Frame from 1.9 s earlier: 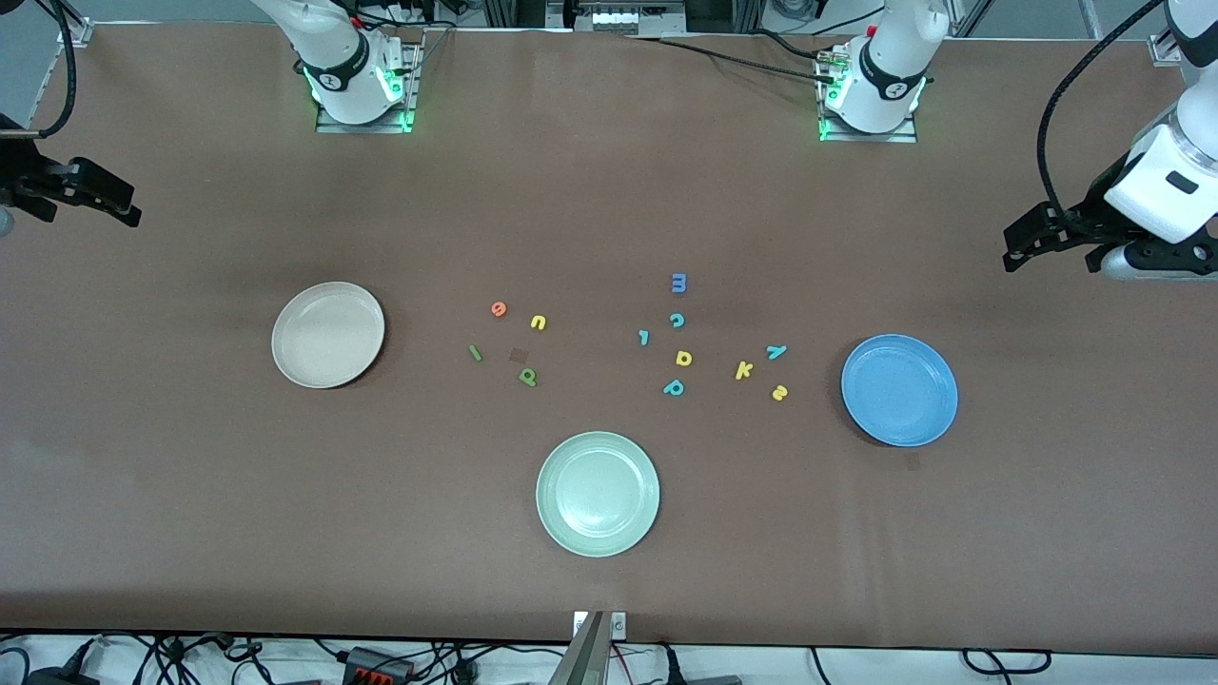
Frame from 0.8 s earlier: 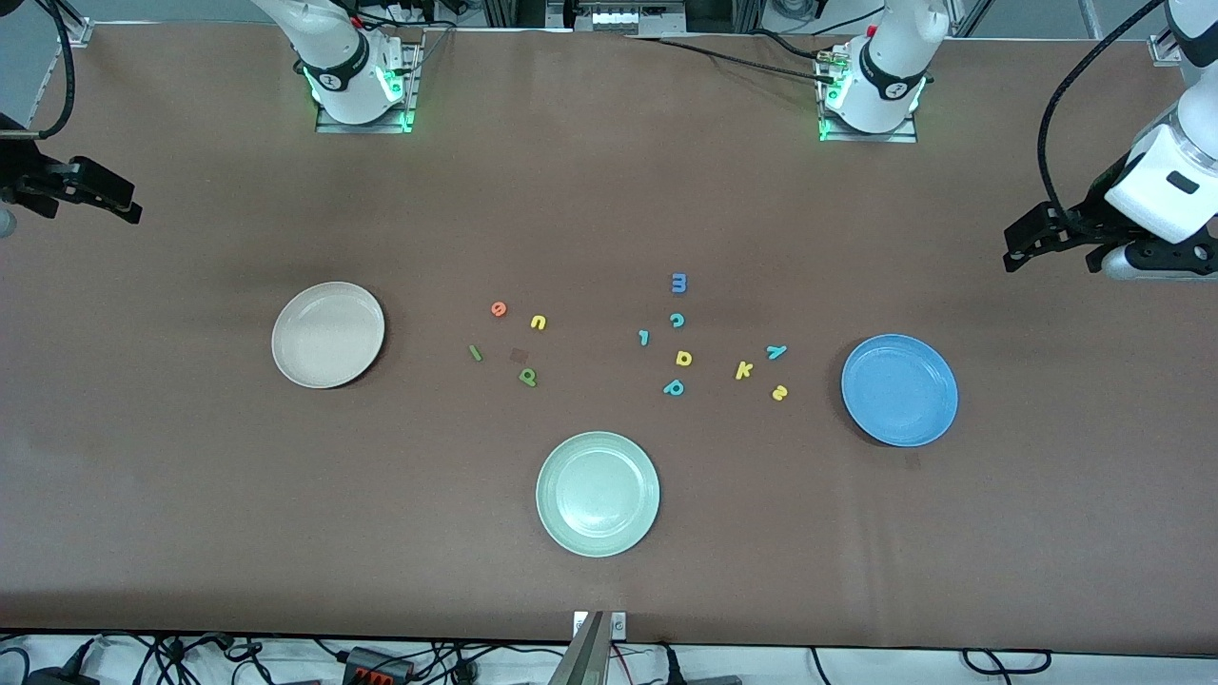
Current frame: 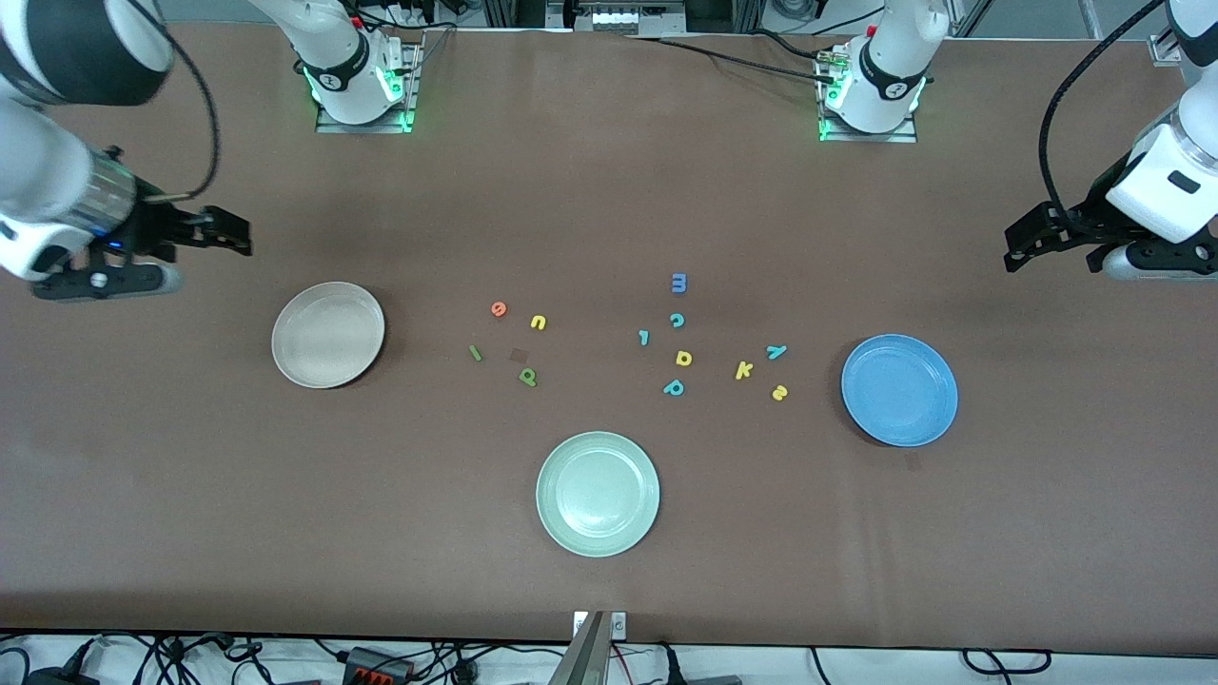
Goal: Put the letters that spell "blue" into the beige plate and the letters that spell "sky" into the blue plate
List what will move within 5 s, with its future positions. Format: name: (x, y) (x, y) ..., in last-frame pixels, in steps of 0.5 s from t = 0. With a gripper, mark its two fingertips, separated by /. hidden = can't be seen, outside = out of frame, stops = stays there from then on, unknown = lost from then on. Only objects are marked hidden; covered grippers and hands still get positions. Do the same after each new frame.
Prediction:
robot's left gripper: (1009, 266)/(1085, 266) (1010, 266)/(1085, 266) (1011, 266)/(1086, 266) (1011, 266)/(1086, 266) (1011, 266)/(1086, 266) (1011, 266)/(1086, 266) (970, 272)/(1042, 276) (858, 320)/(920, 328) (778, 382)/(831, 379) (750, 393)/(799, 387) (763, 393)/(797, 388)
robot's right gripper: (180, 257)/(249, 250) (283, 287)/(345, 273) (325, 297)/(384, 282) (327, 296)/(386, 282) (340, 292)/(396, 279) (358, 289)/(413, 275) (401, 294)/(452, 280) (450, 307)/(500, 298) (477, 309)/(520, 303) (486, 311)/(513, 307) (487, 312)/(513, 308)

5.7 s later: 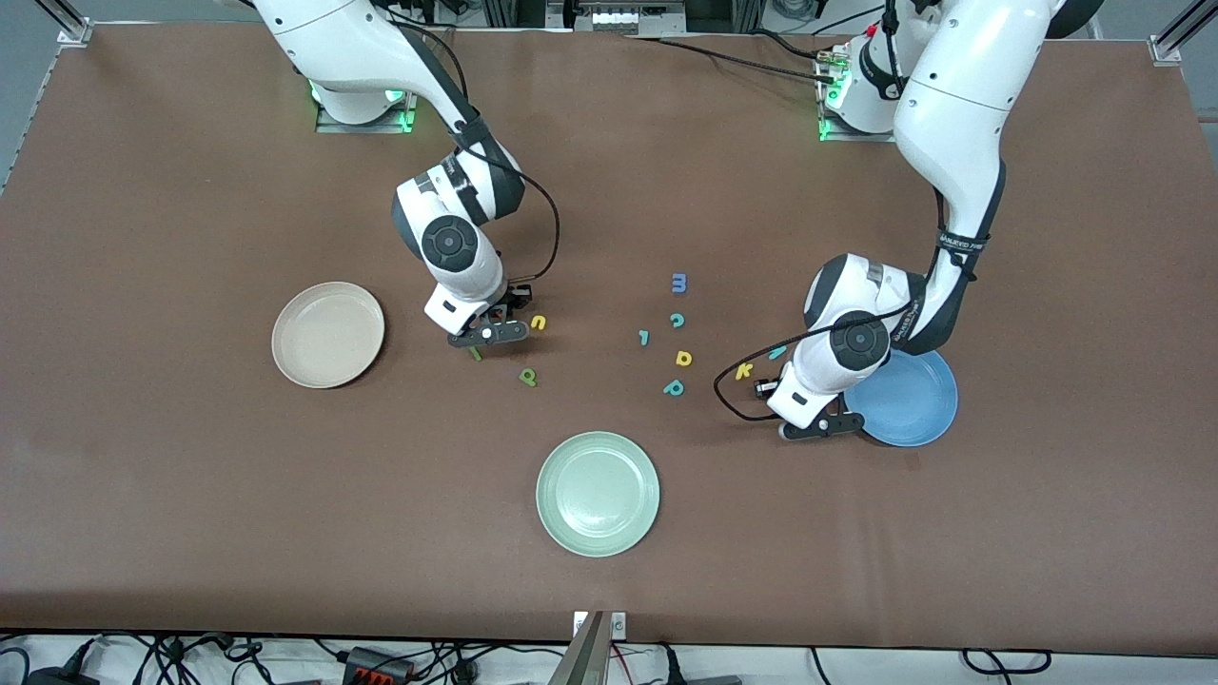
robot's left gripper: (769, 395)/(791, 392) (777, 397)/(791, 394) (839, 383)/(855, 381) (883, 382)/(903, 381) (860, 384)/(911, 383) (858, 386)/(910, 385) (801, 377)/(852, 375) (744, 370)/(793, 373) (724, 363)/(763, 368) (731, 367)/(753, 371) (738, 371)/(751, 373)
robot's right gripper: (492, 313)/(507, 311) (442, 332)/(458, 332) (302, 333)/(317, 333) (298, 333)/(326, 333) (341, 355)/(396, 345) (427, 355)/(467, 344) (453, 360)/(484, 350) (461, 361)/(486, 353) (470, 358)/(478, 356) (427, 370)/(432, 369) (334, 338)/(339, 337)

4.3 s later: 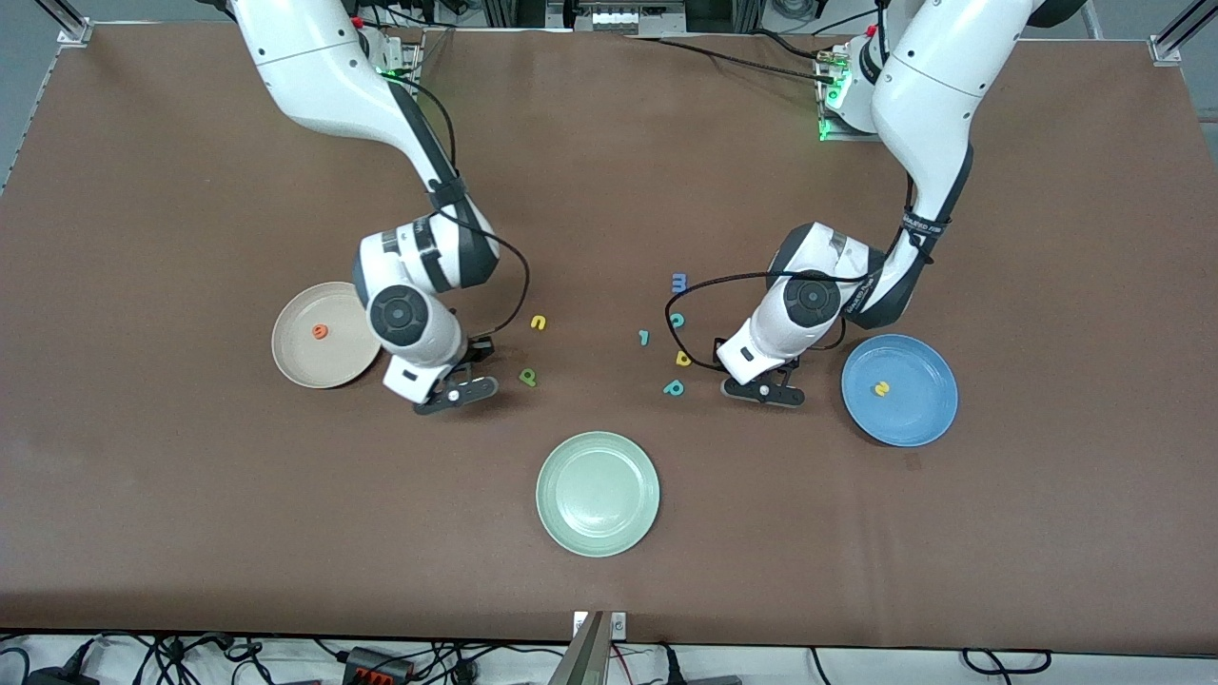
robot's left gripper: (724, 364)/(757, 370) (736, 369)/(748, 371) (789, 376)/(802, 377) (875, 371)/(888, 373) (864, 366)/(887, 370) (801, 354)/(851, 362) (752, 353)/(799, 360) (753, 352)/(799, 355) (763, 347)/(795, 348) stops
robot's right gripper: (461, 366)/(465, 364) (344, 353)/(350, 352) (332, 324)/(339, 324) (323, 346)/(368, 342) (422, 376)/(474, 360) (490, 382)/(533, 356) (507, 383)/(535, 361) (510, 385)/(532, 368) (512, 386)/(532, 369) (517, 384)/(530, 372) (501, 393)/(514, 383)

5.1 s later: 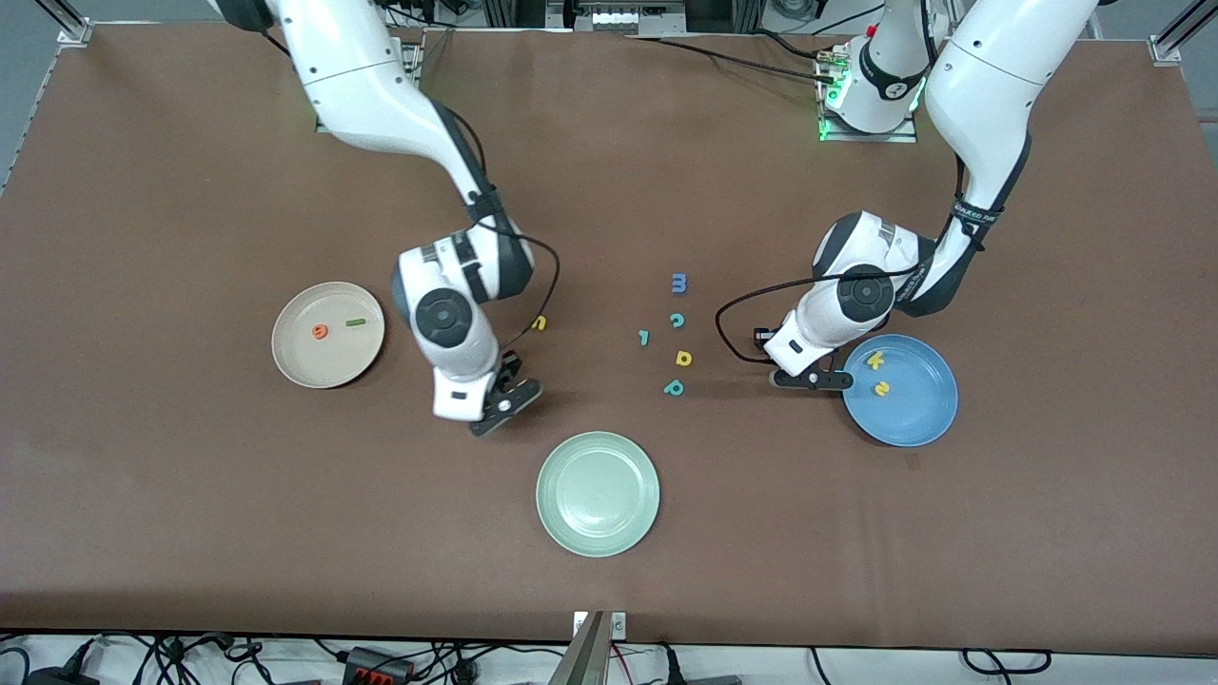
robot's left gripper: (767, 349)/(786, 350) (769, 352)/(788, 353) (816, 359)/(837, 360) (898, 371)/(920, 375) (894, 375)/(950, 384) (936, 340)/(1004, 348) (994, 297)/(1065, 315) (1016, 291)/(1092, 300) (1011, 269)/(1087, 278) stops
robot's right gripper: (483, 401)/(496, 392) (370, 376)/(386, 369) (319, 326)/(334, 322) (303, 341)/(346, 330) (418, 348)/(467, 333) (487, 328)/(536, 327) (510, 315)/(557, 326) (525, 319)/(558, 327) (532, 323)/(549, 327) (528, 330)/(541, 333) (451, 353)/(465, 356)

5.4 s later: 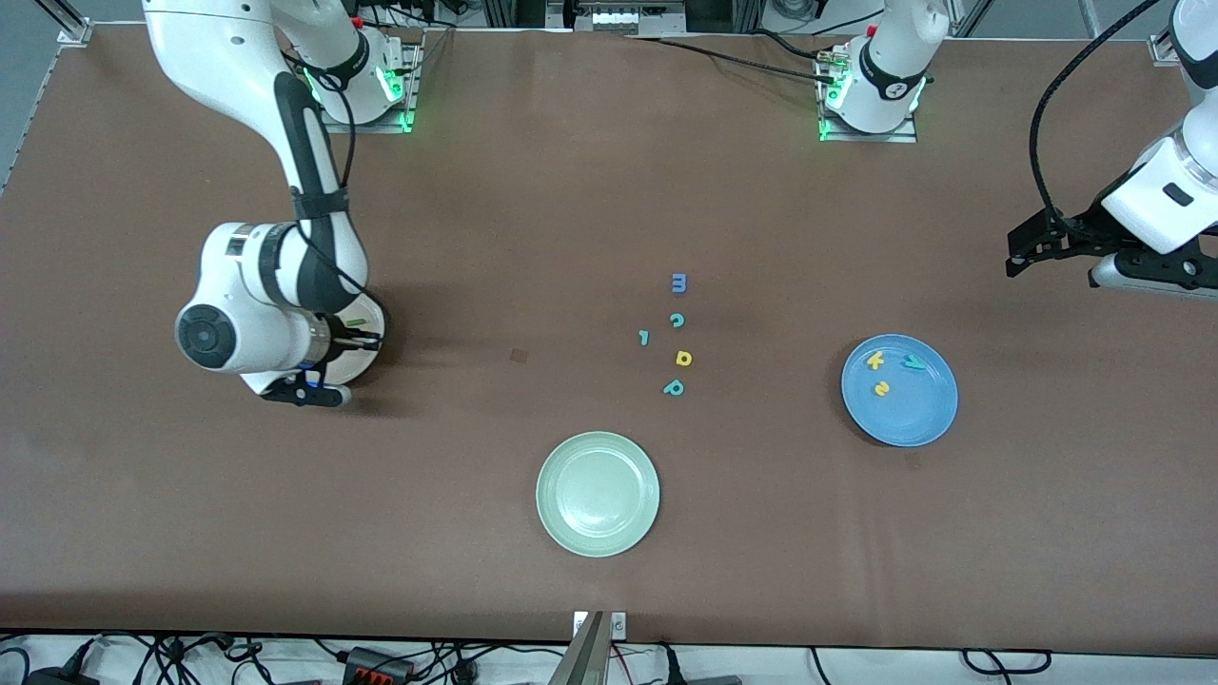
robot's right gripper: (357, 338)/(370, 339) (313, 326)/(326, 326) (298, 339)/(333, 337) (278, 335)/(330, 333) (187, 315)/(249, 317) (111, 318)/(177, 324) (22, 289)/(103, 292) (18, 278)/(97, 282) (46, 252)/(124, 255) (61, 242)/(137, 245) (61, 243)/(137, 246)

